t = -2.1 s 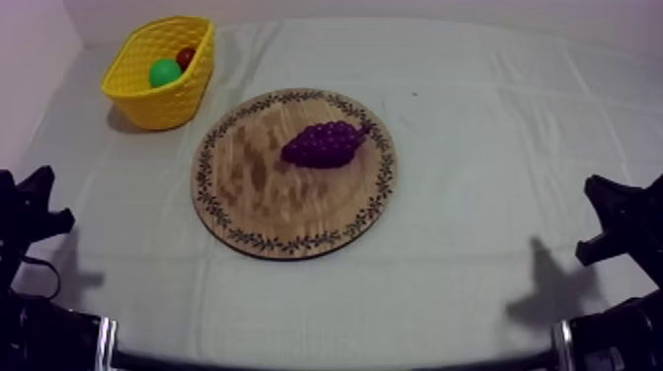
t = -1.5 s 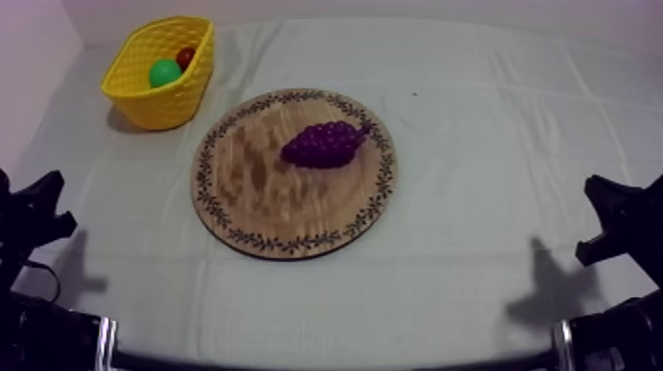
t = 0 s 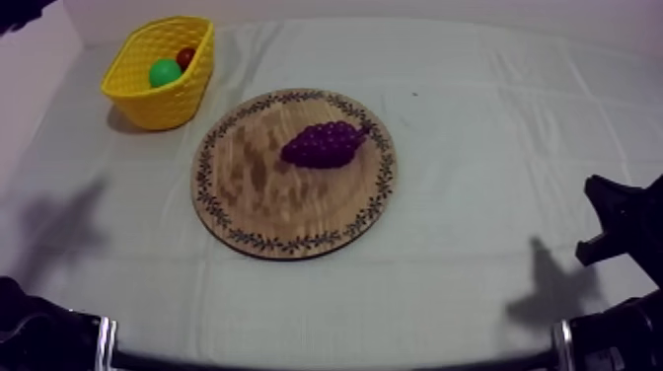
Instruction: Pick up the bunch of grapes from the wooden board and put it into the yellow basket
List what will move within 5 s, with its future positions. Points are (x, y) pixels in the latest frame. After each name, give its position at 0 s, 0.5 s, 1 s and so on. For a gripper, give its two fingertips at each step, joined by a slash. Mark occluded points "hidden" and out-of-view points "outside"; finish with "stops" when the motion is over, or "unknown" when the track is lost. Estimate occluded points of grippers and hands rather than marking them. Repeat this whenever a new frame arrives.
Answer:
purple bunch of grapes: (324, 145) (324, 145) (324, 145) (324, 145) (324, 145) (324, 145) (324, 145) (324, 145) (326, 144) (305, 122) (252, 79)
robot's left gripper: outside outside outside (319, 52)/(319, 52) (274, 43)/(318, 98) (275, 76)/(311, 131) (289, 111)/(319, 164) (303, 119)/(332, 169) (317, 132)/(339, 167) (308, 115)/(332, 147) (211, 81)/(242, 109)

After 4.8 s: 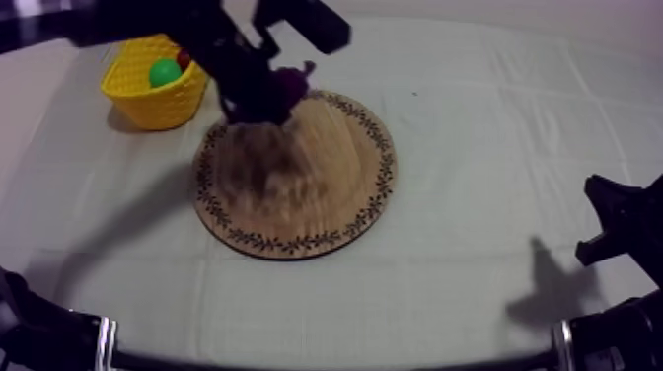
purple bunch of grapes: (271, 92) (223, 60) (175, 27) (150, 22) (164, 51) (173, 69) stops
green ball: (166, 75) (166, 75) (166, 75) (166, 75) (159, 76) (154, 78) (152, 80) stops
robot's left gripper: (260, 92)/(288, 123) (145, 2)/(184, 14) outside (146, 25)/(182, 28) (141, 31)/(179, 34) (120, 10)/(173, 7) outside (33, 33)/(33, 32) (45, 154)/(45, 154) (53, 177)/(53, 177) (46, 177)/(47, 177)

